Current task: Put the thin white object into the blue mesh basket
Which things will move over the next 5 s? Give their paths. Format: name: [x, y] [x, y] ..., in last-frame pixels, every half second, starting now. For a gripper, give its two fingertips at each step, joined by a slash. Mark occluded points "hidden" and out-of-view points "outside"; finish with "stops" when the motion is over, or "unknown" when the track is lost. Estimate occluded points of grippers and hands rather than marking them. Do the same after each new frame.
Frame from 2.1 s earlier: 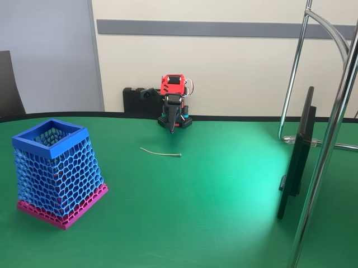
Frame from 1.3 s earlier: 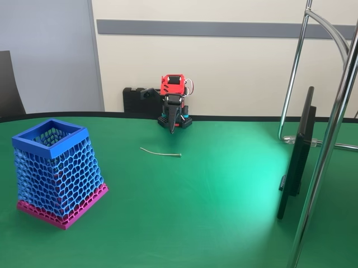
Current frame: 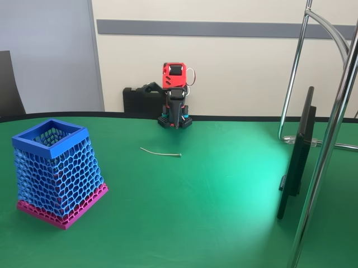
thin white bent stick: [161, 154] [161, 154] [161, 154] [161, 154] [161, 154] [161, 154] [161, 153] [161, 153] [162, 152] [158, 148] [153, 143]
gripper: [176, 130]/[176, 130] [179, 136]/[179, 136] [181, 143]/[180, 145] [178, 145]/[177, 148] [176, 148]/[175, 151] [176, 152]/[175, 155] [176, 154]/[175, 157] [176, 155]/[175, 157] [176, 155]/[176, 155] [175, 152]/[175, 152] [171, 147]/[170, 147]

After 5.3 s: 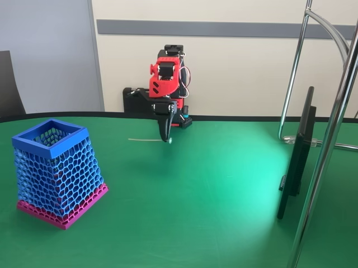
thin white bent stick: [150, 140] [130, 122] [101, 88] [74, 87] [70, 92] [54, 87] [63, 99] [72, 111] [80, 121] hidden hidden
gripper: [165, 143]/[165, 143] [148, 129]/[147, 129] [117, 90]/[117, 89] [87, 83]/[87, 82] [81, 86]/[80, 85] [63, 84]/[59, 78] [64, 95]/[51, 77] [82, 131]/[61, 114] [107, 132]/[86, 116] [124, 132]/[102, 118] [98, 127]/[77, 111]

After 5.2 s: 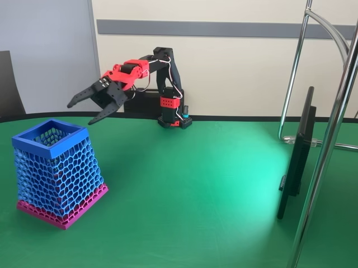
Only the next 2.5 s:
gripper: [86, 125]/[65, 109] [111, 120]/[90, 106] [163, 106]/[161, 104] [183, 104]/[183, 104] [179, 127]/[179, 127] [176, 134]/[176, 134]

